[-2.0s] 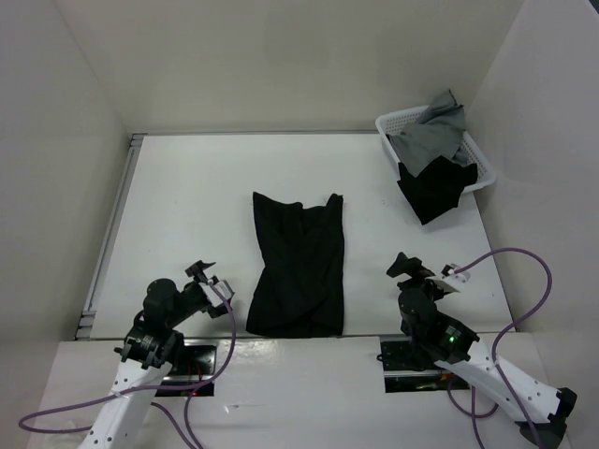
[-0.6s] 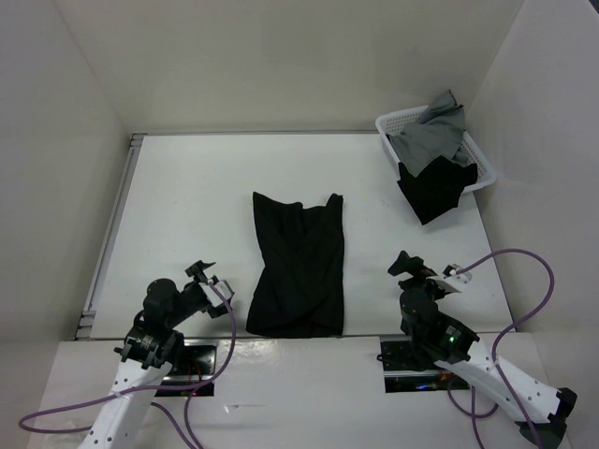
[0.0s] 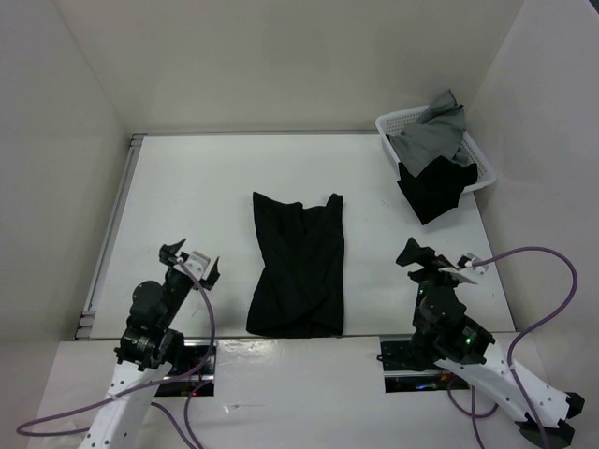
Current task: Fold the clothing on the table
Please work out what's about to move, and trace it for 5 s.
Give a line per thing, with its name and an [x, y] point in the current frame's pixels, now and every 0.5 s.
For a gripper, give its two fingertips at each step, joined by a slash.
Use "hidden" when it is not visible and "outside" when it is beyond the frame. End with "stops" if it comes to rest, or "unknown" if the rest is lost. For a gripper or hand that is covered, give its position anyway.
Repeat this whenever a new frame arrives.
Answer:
robot's left gripper: [187, 239]/[217, 255] [140, 208]/[185, 220] [104, 115]/[162, 131] [95, 15]/[154, 35] [89, 125]/[133, 131] [130, 190]/[163, 187] [157, 197]/[187, 195] [173, 205]/[201, 205] [201, 215]/[228, 220] [207, 201]/[234, 208] [227, 210]/[249, 211]
robot's right gripper: [412, 238]/[439, 253] [428, 215]/[467, 216] [438, 190]/[491, 181] [380, 84]/[425, 64] [432, 125]/[472, 111] [425, 169]/[460, 166] [421, 182]/[455, 181] [363, 201]/[391, 194] [355, 212]/[382, 200] [326, 197]/[351, 185] [324, 219]/[347, 206]

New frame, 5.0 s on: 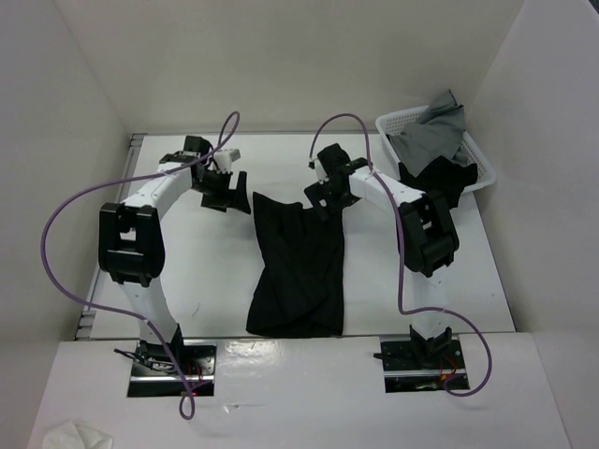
black pleated skirt: [299, 268] [301, 268] [303, 267] [305, 265] [306, 264] [306, 264] [324, 250] [377, 208] [369, 222] [331, 234] [296, 244]
robot's left gripper: [227, 210]/[249, 211] [241, 205]/[260, 202] [246, 203]/[261, 199] [255, 199]/[269, 197] [264, 207]/[267, 206] [264, 208]/[267, 207] [261, 205]/[263, 205] [229, 135]/[232, 137] [236, 186]/[252, 191] [239, 198]/[254, 203] [223, 193]/[239, 197]
robot's right gripper: [324, 219]/[347, 206] [329, 222]/[352, 209] [341, 215]/[364, 205] [342, 208]/[363, 199] [344, 201]/[360, 194] [340, 208]/[352, 204] [352, 200]/[352, 200] [393, 143]/[393, 143] [372, 169]/[372, 169] [316, 186]/[316, 186] [290, 186]/[290, 186]

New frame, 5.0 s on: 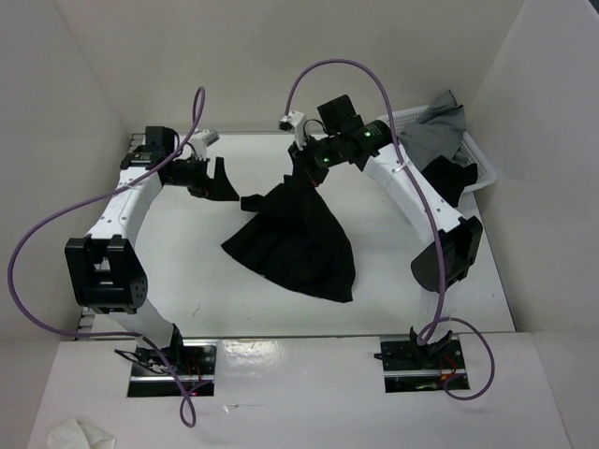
black pleated skirt: [296, 244] [307, 243] [312, 241] [312, 244] [311, 247] [311, 248] [311, 250] [311, 254] [309, 254] [300, 240] [284, 243]
robot's left gripper: [223, 193]/[239, 197] [240, 211]/[250, 210] [264, 196]/[273, 198] [292, 177]/[302, 180] [319, 168]/[328, 175] [316, 179]/[328, 188] [312, 180]/[324, 190] [332, 197]/[333, 197] [309, 193]/[309, 193] [275, 175]/[275, 175] [252, 185]/[252, 185]
robot's right gripper: [292, 185]/[292, 185] [334, 184]/[334, 184] [350, 188]/[350, 188] [351, 203]/[351, 203] [357, 208]/[357, 208] [357, 211]/[357, 211] [358, 213]/[358, 213] [359, 212]/[359, 212] [367, 210]/[367, 210] [373, 194]/[373, 194] [364, 188]/[385, 183]

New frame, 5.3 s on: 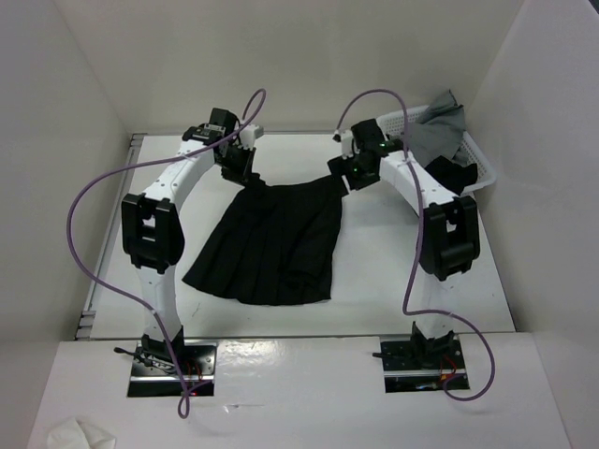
black pleated skirt: [273, 245] [273, 245] [273, 245] [273, 245] [274, 246] [274, 250] [279, 238] [277, 211] [274, 197] [275, 187] [279, 184]
robot's left gripper: [252, 186]/[252, 186] [252, 189]/[252, 189] [253, 189]/[253, 189] [253, 191]/[253, 191] [250, 192]/[250, 192] [249, 193]/[249, 193] [246, 189]/[246, 189] [235, 154]/[235, 154] [231, 155]/[231, 155] [207, 138]/[207, 138] [208, 143]/[208, 143]
robot's right gripper: [339, 195]/[359, 187] [336, 194]/[353, 187] [332, 186]/[349, 180] [328, 189]/[344, 183] [327, 184]/[338, 180] [334, 189]/[334, 189] [341, 176]/[341, 176] [346, 143]/[346, 143] [342, 148]/[342, 148] [351, 133]/[351, 133] [355, 131]/[355, 131]

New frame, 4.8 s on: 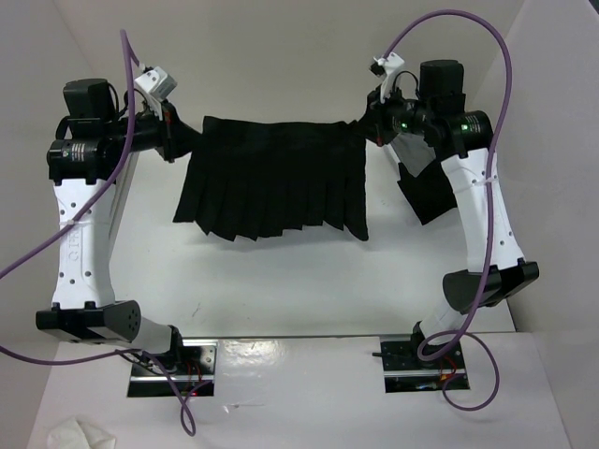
black pleated skirt: [276, 177] [283, 197] [284, 223] [287, 227] [286, 218] stops
robot's left gripper: [207, 138]/[207, 138] [205, 156]/[205, 156] [209, 175]/[209, 175] [222, 177]/[222, 177] [235, 163]/[235, 163] [240, 158]/[240, 158] [242, 169]/[242, 169] [238, 162]/[249, 163] [234, 167]/[248, 165] [212, 147]/[234, 147] [226, 163]/[247, 164]
robot's right gripper: [353, 129]/[353, 129] [364, 145]/[364, 145] [360, 166]/[360, 166] [347, 166]/[347, 166] [345, 155]/[345, 155] [345, 152]/[345, 152] [341, 161]/[350, 157] [343, 167]/[353, 163] [340, 162]/[352, 157] [342, 159]/[354, 154] [345, 168]/[356, 165]

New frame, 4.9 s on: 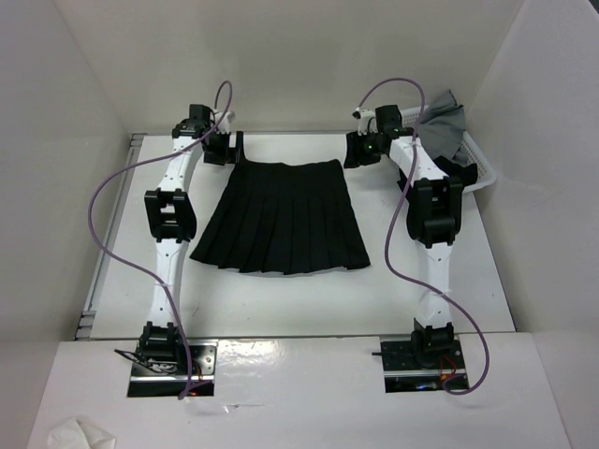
robot's left gripper: [225, 164]/[246, 165] [228, 164]/[248, 165] [229, 165]/[248, 166] [230, 166]/[248, 167] [236, 166]/[248, 167] [235, 165]/[243, 165] [235, 165]/[238, 166] [236, 165]/[245, 166] [233, 162]/[245, 164] [234, 162]/[246, 163] [245, 166]/[249, 166]
robot's right gripper: [344, 167]/[355, 164] [342, 175]/[353, 173] [338, 165]/[349, 164] [332, 166]/[343, 164] [329, 167]/[340, 165] [329, 167]/[340, 165] [326, 169]/[335, 167] stops

